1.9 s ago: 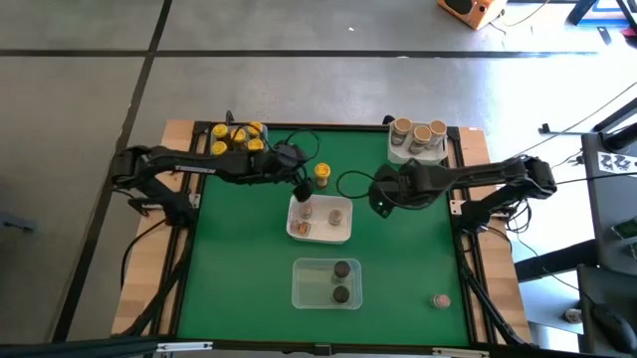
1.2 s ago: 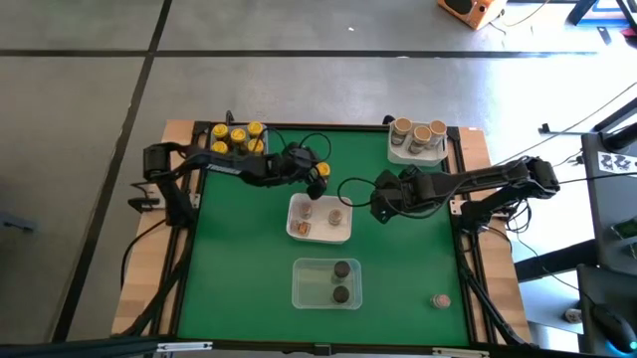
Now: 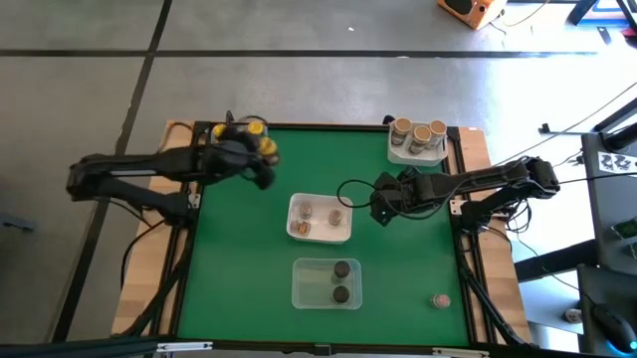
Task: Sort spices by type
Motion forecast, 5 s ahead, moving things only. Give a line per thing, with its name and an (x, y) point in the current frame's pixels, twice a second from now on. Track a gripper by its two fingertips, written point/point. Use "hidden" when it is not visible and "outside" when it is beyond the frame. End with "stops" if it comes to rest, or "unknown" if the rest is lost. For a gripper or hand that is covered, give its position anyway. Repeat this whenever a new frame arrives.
yellow-capped spice bottle: (269, 152) (235, 144) (238, 144) (237, 148) (237, 151) stops
robot's left gripper: (270, 142)/(280, 155) (230, 133)/(243, 143) (232, 136)/(245, 143) (232, 145)/(244, 151) (233, 142)/(246, 150) (229, 139)/(245, 150) (248, 156)/(259, 171) (255, 164)/(264, 182) stops
robot's right gripper: (379, 201)/(393, 184) (378, 201)/(392, 185) (378, 201)/(392, 185) (377, 201)/(391, 185) (376, 201)/(390, 185) (371, 201)/(385, 185) (365, 226)/(376, 208) (401, 277)/(415, 261) (428, 300)/(446, 289) (433, 308)/(452, 296) (434, 309)/(446, 301)

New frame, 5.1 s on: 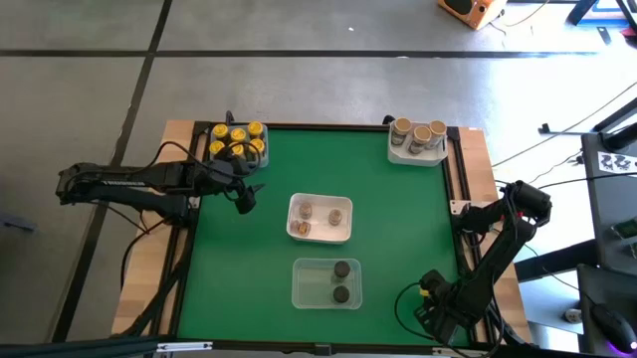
robot's left gripper: (256, 167)/(264, 185) (256, 167)/(264, 185) (256, 167)/(264, 185) (256, 167)/(264, 185) (256, 167)/(265, 185) (256, 167)/(265, 184) (256, 167)/(264, 185) (262, 173)/(265, 184) (266, 192)/(266, 194) (260, 194)/(260, 195) (260, 198)/(260, 199)
robot's right gripper: (435, 308)/(445, 301) (418, 299)/(428, 292) (372, 257)/(379, 248) (337, 230)/(341, 219) (335, 233)/(338, 222) (338, 232)/(341, 221) (336, 235)/(340, 220) (341, 236)/(343, 219) (360, 216)/(360, 216) (380, 205)/(380, 204) (394, 211)/(394, 210)

